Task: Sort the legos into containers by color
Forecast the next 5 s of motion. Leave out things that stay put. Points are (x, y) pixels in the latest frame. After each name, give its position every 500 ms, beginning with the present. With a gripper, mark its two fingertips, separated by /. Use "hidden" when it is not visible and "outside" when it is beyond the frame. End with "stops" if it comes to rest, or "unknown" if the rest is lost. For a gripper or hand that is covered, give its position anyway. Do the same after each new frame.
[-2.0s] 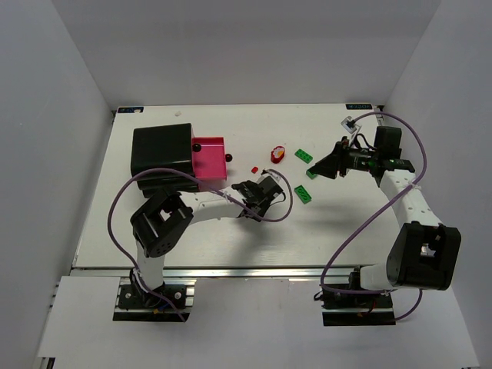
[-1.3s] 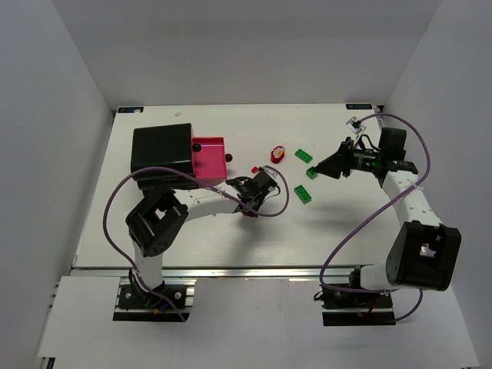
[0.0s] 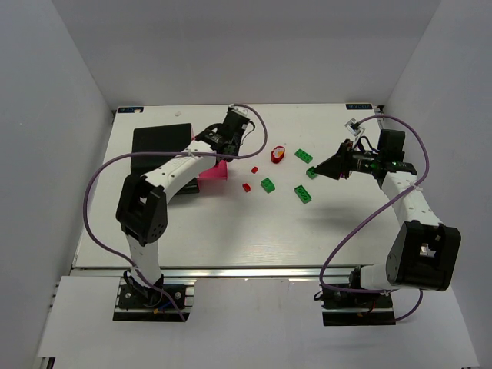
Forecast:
red lego brick: (247, 187) (247, 187) hidden (247, 187) hidden hidden hidden (204, 161) stops
robot's left gripper: (227, 152)/(227, 152) (250, 181)/(265, 183) (240, 191)/(253, 192) (247, 187)/(251, 187) (242, 161)/(246, 161) (208, 152)/(215, 152) (216, 167)/(216, 167) (196, 166)/(211, 170) (192, 165)/(208, 169) stops
robot's right gripper: (314, 169)/(317, 166) (317, 166)/(319, 165) (318, 166)/(320, 165) (319, 166)/(321, 165) (319, 166)/(321, 165) (318, 166)/(321, 165) (294, 178)/(303, 169) (271, 148)/(289, 145) (265, 151)/(286, 154) (273, 155)/(288, 158) (262, 151)/(273, 151)

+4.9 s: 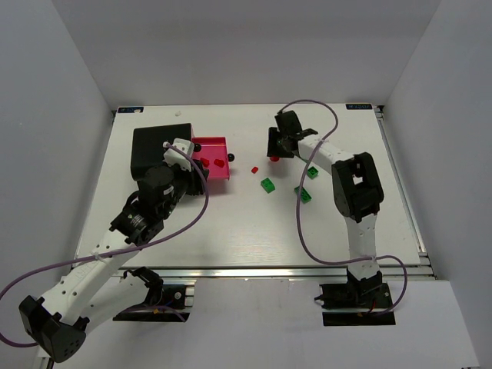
rounded red lego with flower print: (275, 154) (227, 137) hidden (218, 151) (218, 150) hidden (218, 149) (218, 149) (218, 149) (218, 149) hidden
robot's left gripper: (192, 166)/(208, 170) (190, 166)/(206, 169) (189, 165)/(205, 169) (188, 165)/(205, 169) (222, 173)/(222, 173) (256, 156)/(273, 161) (251, 163)/(262, 167) (249, 168)/(259, 172) (253, 168)/(256, 169) (247, 149)/(251, 150) (221, 150)/(225, 151)
robot's right gripper: (268, 155)/(279, 155) (224, 144)/(232, 137) (212, 150)/(219, 142) (209, 151)/(219, 139) (249, 141)/(249, 141) (302, 166)/(303, 165) (315, 164)/(316, 164) stops

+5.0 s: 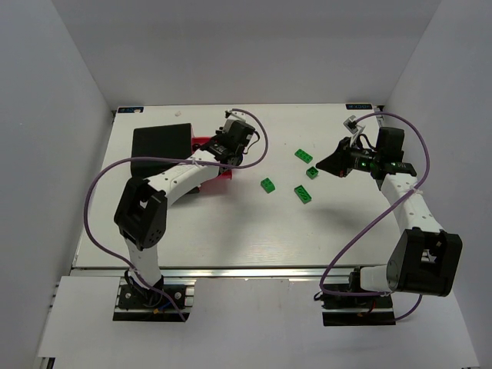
rounded red lego with flower print: hidden hidden hidden (211, 148) (197, 147) hidden hidden hidden hidden hidden hidden
pink drawer with black knob: (211, 158) (211, 158) (211, 158) (204, 157) (190, 156) (178, 156) (174, 155) stops
robot's left gripper: (221, 150)/(225, 151) (225, 153)/(225, 153) (243, 155)/(243, 155) (227, 159)/(227, 159) (208, 163)/(209, 163) (196, 167)/(200, 168) (197, 169)/(197, 169) (200, 163)/(206, 166) stops

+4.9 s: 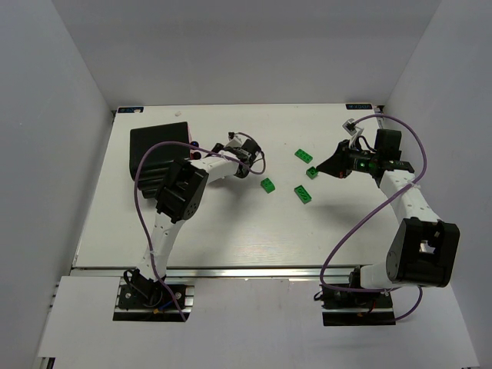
robot's left gripper: (197, 164)/(202, 166) (215, 162)/(219, 165) (225, 163)/(235, 168) (247, 171)/(265, 172) (258, 190)/(277, 184) (265, 187)/(273, 184) (233, 182)/(241, 182) (203, 172)/(211, 172) (195, 171)/(206, 171) (211, 173)/(212, 173) (207, 176)/(230, 182)
robot's right gripper: (316, 167)/(317, 167) (316, 167)/(317, 167) (316, 169)/(318, 167) (315, 170)/(318, 168) (315, 170)/(318, 168) (315, 170)/(318, 168) (315, 169)/(318, 167) (315, 169)/(318, 167) (315, 169)/(318, 167) (313, 169)/(318, 166) (297, 192)/(313, 181)

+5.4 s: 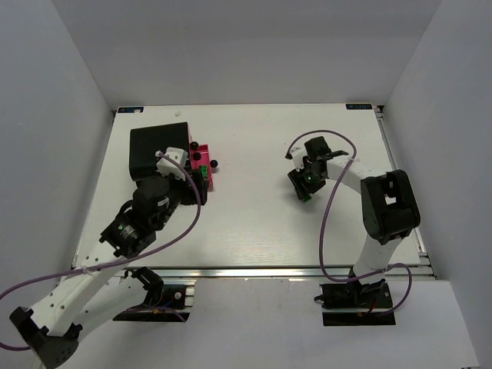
medium green lego brick: (203, 171) (203, 171) (203, 171) (203, 171) (203, 171) (203, 171) (203, 171) (205, 171) (208, 171) (215, 170) (215, 170)
long green lego brick: (303, 194) (269, 179) (224, 167) (207, 162) (202, 164) (202, 171) (201, 175) (201, 175) (204, 175) (211, 175) (211, 175)
pink drawer with black knob: (195, 168) (195, 168) (195, 168) (195, 168) (195, 168) (195, 168) (195, 168) (198, 168) (204, 167) stops
robot's left gripper: (182, 174)/(208, 180) (170, 174)/(197, 177) (156, 173)/(184, 174) (157, 174)/(185, 174) (155, 174)/(183, 174) (154, 174)/(183, 174) (154, 174)/(183, 174) (154, 174)/(183, 174) (154, 174)/(182, 174) (156, 175)/(184, 175) (165, 174)/(192, 178)
robot's right gripper: (299, 198)/(307, 192) (280, 194)/(285, 189) (219, 168)/(223, 165) (200, 166)/(206, 164) (201, 168)/(207, 167) (197, 173)/(207, 170) (203, 172)/(205, 171) (206, 169)/(210, 168) (208, 171)/(215, 168) (220, 159)/(221, 159) (301, 166)/(319, 157)

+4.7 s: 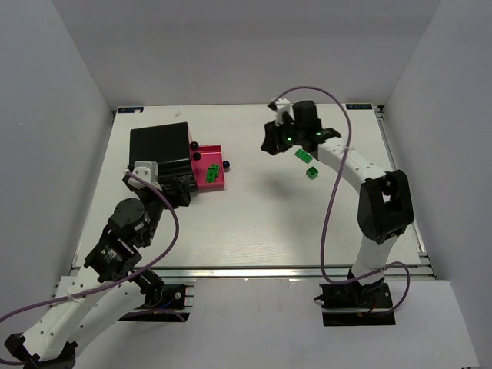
small square green lego brick: (312, 173) (312, 173) hidden (286, 167) (229, 152) hidden (216, 153) hidden (216, 153) stops
robot's left gripper: (161, 174)/(188, 176) (166, 174)/(193, 178) (168, 174)/(195, 178) (168, 174)/(195, 178) (158, 175)/(185, 176) (158, 175)/(186, 176) (203, 174)/(203, 174) (272, 149)/(288, 148) (250, 172)/(269, 174) (198, 193)/(219, 201) (185, 197)/(208, 204)
robot's right gripper: (262, 149)/(270, 143) (309, 172)/(326, 161) (311, 177)/(320, 170) (300, 179)/(305, 174) (222, 158)/(225, 152) (209, 164)/(216, 154) (227, 154)/(227, 154) (314, 146)/(330, 144) (313, 154)/(325, 145) (294, 159)/(305, 146) (296, 156)/(305, 147)

